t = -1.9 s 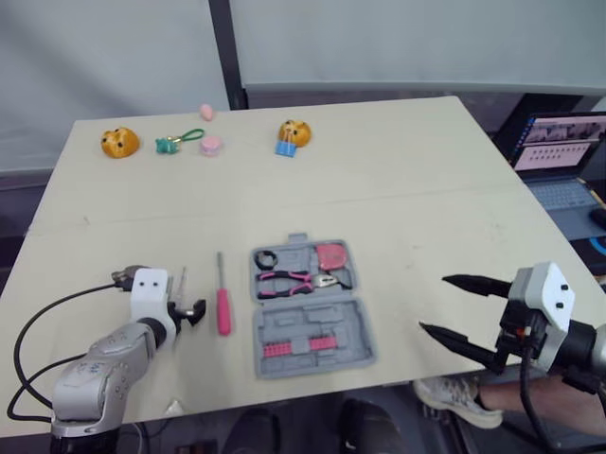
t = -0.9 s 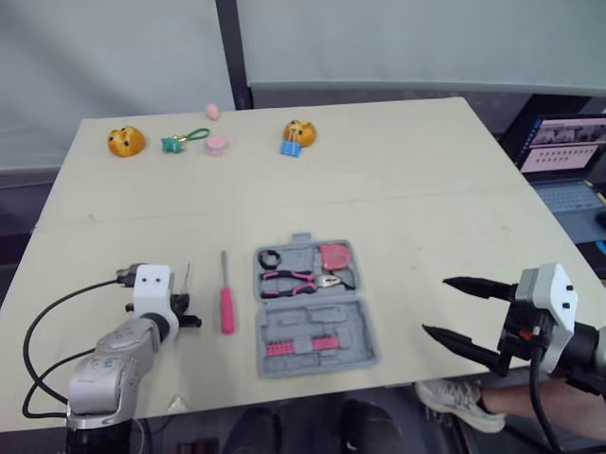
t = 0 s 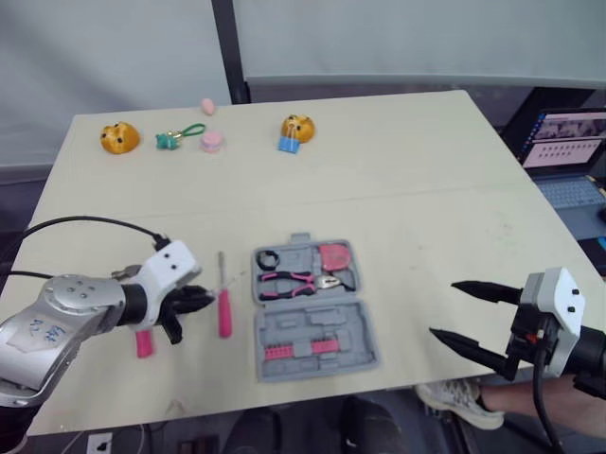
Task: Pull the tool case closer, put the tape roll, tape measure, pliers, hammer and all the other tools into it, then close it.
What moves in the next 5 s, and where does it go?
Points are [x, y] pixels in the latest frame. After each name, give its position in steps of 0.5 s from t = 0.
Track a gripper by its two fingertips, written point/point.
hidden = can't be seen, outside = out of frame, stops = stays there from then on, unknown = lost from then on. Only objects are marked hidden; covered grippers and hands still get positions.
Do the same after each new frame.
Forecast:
clear voltage tester screwdriver: [214, 291] [243, 314] [262, 314] [281, 315] [292, 314] [297, 312] [302, 310] [304, 309] [304, 309] [300, 302] [298, 302]
left gripper: [209, 292]/[214, 298] [251, 308]/[255, 314] [264, 310]/[268, 316] [278, 312]/[281, 319] [287, 312]/[289, 318] [292, 310]/[295, 316] [298, 307]/[301, 313] [301, 307]/[304, 313] [303, 307]/[306, 314] [305, 304]/[305, 313] [312, 272]/[314, 278]
right gripper: [451, 285]/[428, 328] [448, 285]/[426, 328] [452, 290]/[429, 334] [456, 296]/[432, 339] [456, 301]/[433, 345] [455, 307]/[433, 352] [453, 312]/[432, 359] [454, 315]/[433, 362] [458, 316]/[434, 363] [458, 314]/[435, 361] [452, 311]/[429, 358]

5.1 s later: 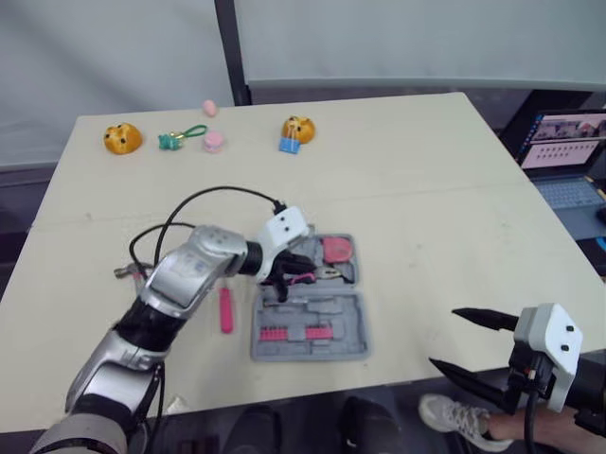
pink-handled hammer: [140, 306] [142, 306] [143, 305] [143, 305] [144, 306] [146, 307] [149, 309] [154, 309] [151, 314] [141, 316] [137, 315]
left gripper: [313, 264]/[316, 269] [306, 284]/[308, 288] [301, 292]/[303, 297] [299, 295]/[301, 299] [301, 297]/[302, 301] [302, 299]/[304, 303] [305, 300]/[307, 304] [308, 302]/[310, 306] [305, 308]/[307, 313] [298, 311]/[300, 315] [246, 297]/[249, 299]
right gripper: [451, 310]/[428, 358] [453, 311]/[430, 358] [457, 310]/[434, 357] [458, 312]/[435, 358] [460, 312]/[437, 358] [462, 313]/[438, 358] [463, 313]/[439, 358] [463, 313]/[439, 358] [464, 310]/[439, 356] [462, 305]/[439, 351] [451, 302]/[429, 348]

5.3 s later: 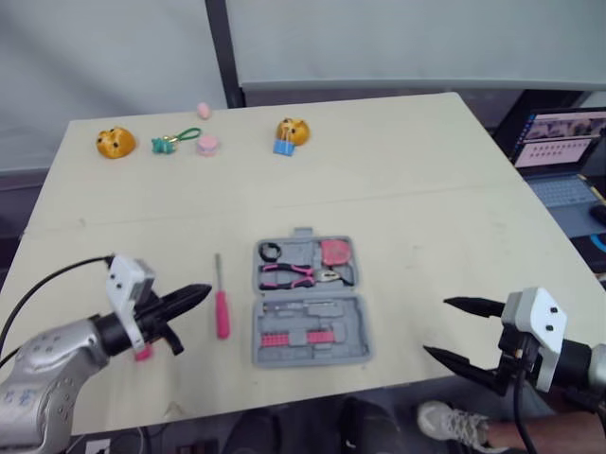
left gripper: [208, 286]/[212, 288] [155, 343]/[181, 354] [128, 346]/[169, 359] [133, 335]/[174, 345] [151, 326]/[192, 337] [160, 313]/[202, 322] [166, 298]/[211, 301] [190, 285]/[233, 282] [195, 287]/[235, 285] [202, 286]/[240, 284] [206, 290]/[243, 287]
right gripper: [443, 301]/[422, 346] [440, 318]/[420, 362] [445, 320]/[425, 364] [449, 307]/[429, 351] [451, 304]/[432, 348] [452, 305]/[434, 351] [457, 301]/[439, 351] [470, 292]/[451, 341] [471, 290]/[452, 338] [471, 294]/[452, 342] [472, 296]/[452, 343]

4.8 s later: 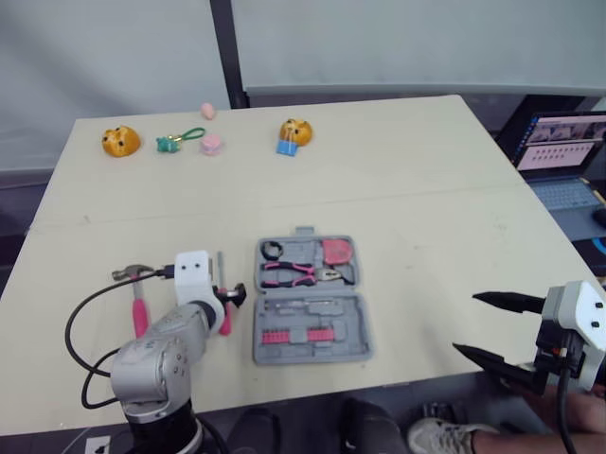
left gripper: [205, 288]/[242, 286] [207, 291]/[244, 289] [190, 293]/[229, 291] [130, 309]/[176, 307] [106, 303]/[153, 300] [111, 288]/[155, 286] [120, 279]/[162, 276] [118, 281]/[159, 279] [116, 281]/[157, 279] [126, 281]/[149, 280] [132, 282]/[142, 281]
right gripper: [472, 296]/[452, 343] [472, 296]/[453, 343] [465, 295]/[446, 343] [444, 284]/[428, 332] [432, 276]/[418, 325] [435, 274]/[420, 323] [443, 276]/[425, 324] [449, 278]/[431, 327] stops

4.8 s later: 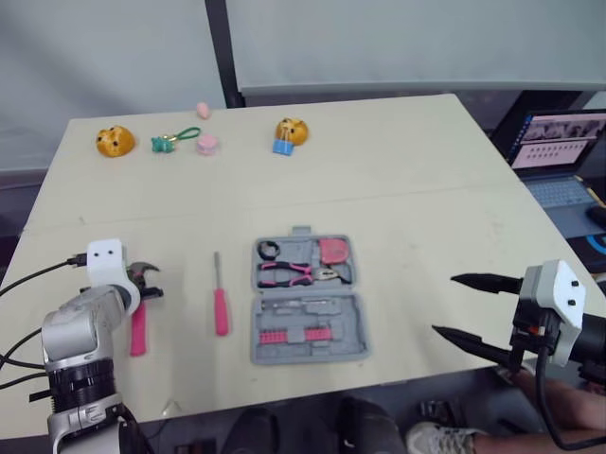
pink-handled hammer: [138, 307] [148, 302] [179, 299] [227, 298] [268, 300] [290, 307] [305, 313] [309, 312] [315, 313] stops
left gripper: [134, 282]/[144, 281] [162, 276]/[170, 280] [211, 278]/[216, 286] [263, 285]/[267, 294] [303, 292]/[306, 301] [323, 303]/[326, 312] [337, 309]/[339, 318] [341, 309]/[343, 318] [347, 309]/[349, 318] [350, 307]/[352, 319] [361, 303]/[363, 311]
right gripper: [450, 278]/[432, 326] [445, 275]/[426, 323] [434, 280]/[417, 328] [431, 289]/[413, 338] [433, 294]/[415, 342] [434, 295]/[416, 343] [432, 298]/[414, 346] [430, 303]/[413, 351] [436, 302]/[416, 350] [437, 303]/[416, 350] [437, 297]/[416, 345]

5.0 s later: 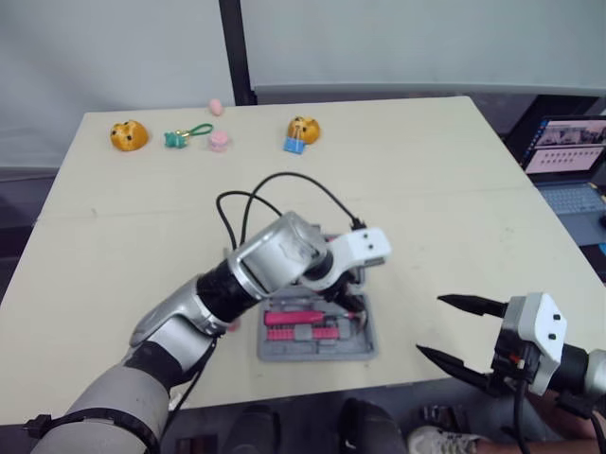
left gripper: [361, 303]/[363, 311] [339, 272]/[343, 276] [319, 294]/[322, 297] [322, 307]/[325, 310] [327, 310]/[329, 314] [331, 314]/[334, 317] [332, 315]/[335, 319] [332, 317]/[335, 320] [332, 317]/[334, 321] [299, 301]/[301, 305] [251, 279]/[254, 283]
right gripper: [437, 297]/[416, 345] [434, 303]/[415, 351] [433, 310]/[415, 358] [435, 312]/[416, 360] [437, 312]/[418, 360] [439, 313]/[419, 360] [440, 313]/[420, 360] [442, 313]/[422, 361] [444, 313]/[423, 361] [437, 311]/[417, 359] [425, 310]/[408, 358]

